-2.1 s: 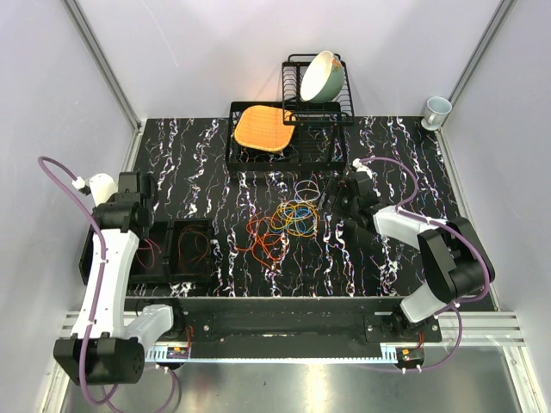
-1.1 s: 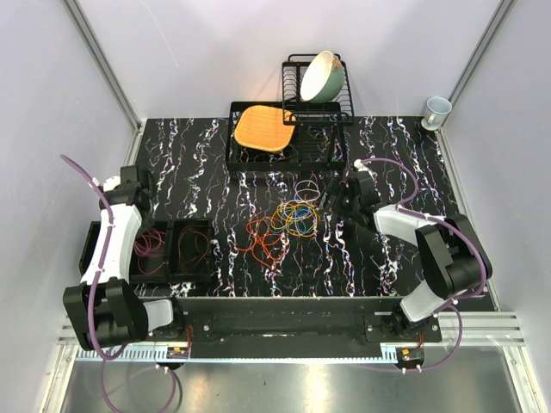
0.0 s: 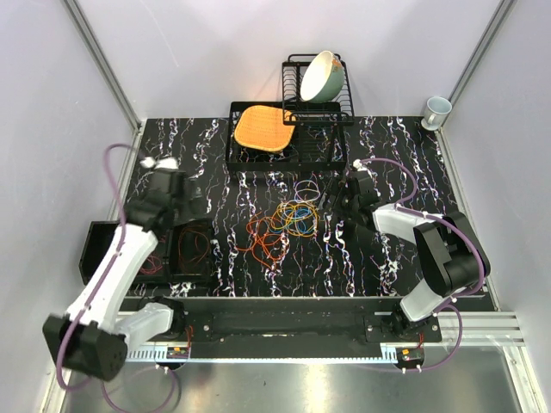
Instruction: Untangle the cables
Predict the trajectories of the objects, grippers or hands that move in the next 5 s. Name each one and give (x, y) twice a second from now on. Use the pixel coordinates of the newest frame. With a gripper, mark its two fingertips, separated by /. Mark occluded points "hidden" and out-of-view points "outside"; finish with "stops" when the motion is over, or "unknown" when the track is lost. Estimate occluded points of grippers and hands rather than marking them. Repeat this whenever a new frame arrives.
white cable: (302, 197) (302, 197) (302, 197) (302, 197) (302, 197) (302, 197) (302, 197) (302, 197) (298, 189) (281, 169) (238, 133)
blue cable: (293, 219) (293, 219) (293, 219) (293, 219) (293, 219) (293, 219) (293, 219) (293, 219) (292, 218) (286, 213) (278, 209)
yellow cable: (294, 219) (294, 219) (294, 219) (294, 219) (294, 219) (294, 219) (294, 219) (294, 219) (294, 218) (288, 215) (280, 211)
left gripper: (189, 194)/(202, 212) (254, 196)/(260, 214) (290, 197)/(298, 204) (296, 200)/(310, 193) (297, 199)/(311, 186) (298, 200)/(312, 183) (305, 199)/(319, 179) (304, 194)/(313, 183) (295, 186)/(299, 183) (276, 164)/(280, 162) (228, 140)/(233, 138)

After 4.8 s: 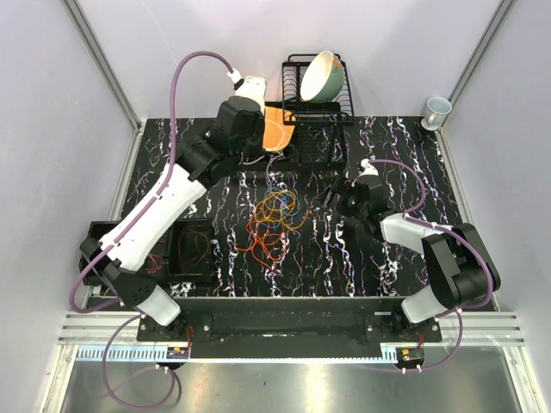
white cable: (263, 153) (204, 105) (167, 150) (143, 199) (122, 225) (107, 233) (98, 237) (100, 242) (107, 253) hidden hidden
left gripper: (255, 150)/(259, 148) (191, 128)/(197, 125) (162, 156)/(167, 154) (142, 191)/(147, 189) (117, 216)/(123, 214) (94, 224)/(99, 221) (85, 227)/(90, 224) (90, 231)/(94, 228) (86, 227)/(103, 210) (138, 207)/(159, 191) (221, 194)/(236, 186)

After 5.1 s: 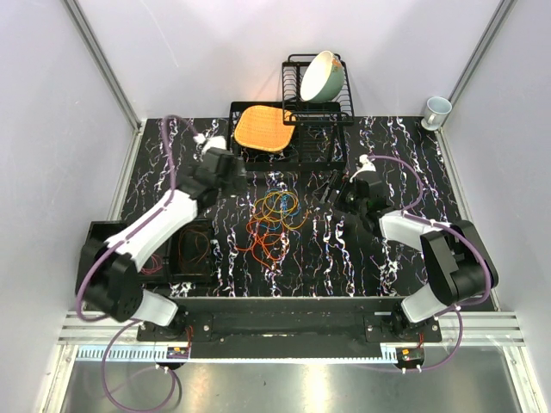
blue cable: (279, 211) (279, 211) (279, 211) (278, 209) (276, 197) (273, 185) (263, 180) (208, 222) (190, 249) (189, 254) (189, 254)
left gripper: (231, 193)/(245, 185) (271, 200)/(285, 190) (278, 206)/(292, 199) (281, 202)/(286, 200) (275, 192)/(279, 190) (268, 182)/(273, 180) (257, 179)/(261, 176) (212, 214)/(217, 211) (196, 234)/(210, 225) (218, 222)/(234, 211) (251, 227)/(267, 218)

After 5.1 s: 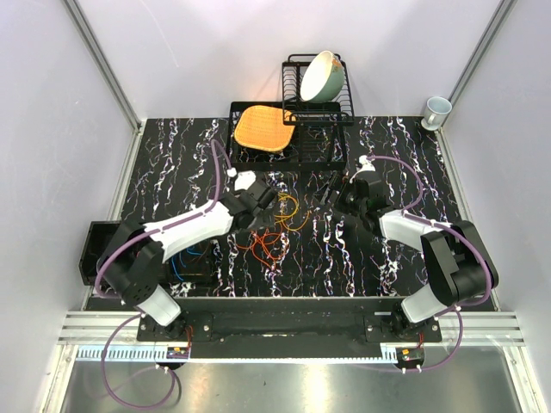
orange cable: (261, 243) (261, 243) (260, 244) (241, 234) (206, 217) (175, 207) hidden (108, 241) (121, 250) (127, 253) (127, 253)
left gripper: (257, 228)/(273, 219) (261, 236)/(273, 231) (262, 237)/(267, 234) (244, 225)/(249, 222) (202, 208)/(207, 206) (146, 202)/(150, 200) (109, 212)/(114, 211) (93, 220)/(99, 217) (88, 223)/(103, 209) (87, 223)/(114, 199) (91, 222)/(119, 199)
right gripper: (319, 200)/(331, 176) (318, 200)/(330, 177) (318, 200)/(330, 177) (318, 200)/(330, 177) (317, 201)/(329, 178) (316, 202)/(328, 178) (315, 203)/(327, 179) (313, 203)/(325, 179) (311, 203)/(323, 179) (302, 205)/(312, 181) (287, 208)/(293, 188)

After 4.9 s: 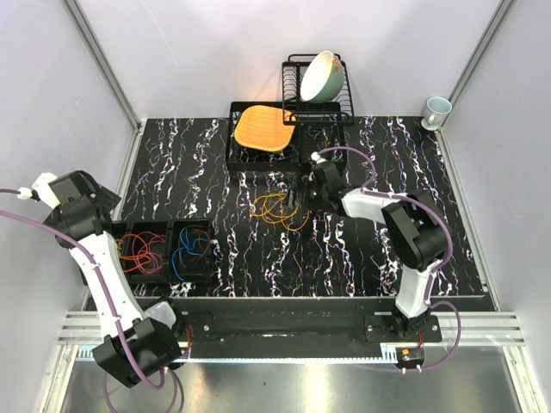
yellow cable: (280, 212) (280, 212) (280, 215) (256, 203) (227, 203) (177, 216) (146, 242) (147, 254) (150, 248) hidden (150, 247)
left gripper: (90, 222)/(119, 199) (92, 222)/(121, 199) (92, 222)/(122, 199) (92, 222)/(123, 199) (92, 222)/(123, 200) (90, 224)/(121, 200) (90, 224)/(121, 200) (92, 218)/(123, 200) (108, 172)/(139, 192) (170, 188)/(194, 186) (178, 201)/(201, 197)
right gripper: (288, 208)/(294, 187) (284, 209)/(287, 194) (287, 204)/(288, 199) (274, 192)/(276, 187) (248, 191)/(250, 187) (203, 199)/(203, 194) (176, 222)/(165, 212) (171, 232)/(155, 223) (236, 221)/(227, 197) (288, 214)/(284, 186) (301, 223)/(297, 194)

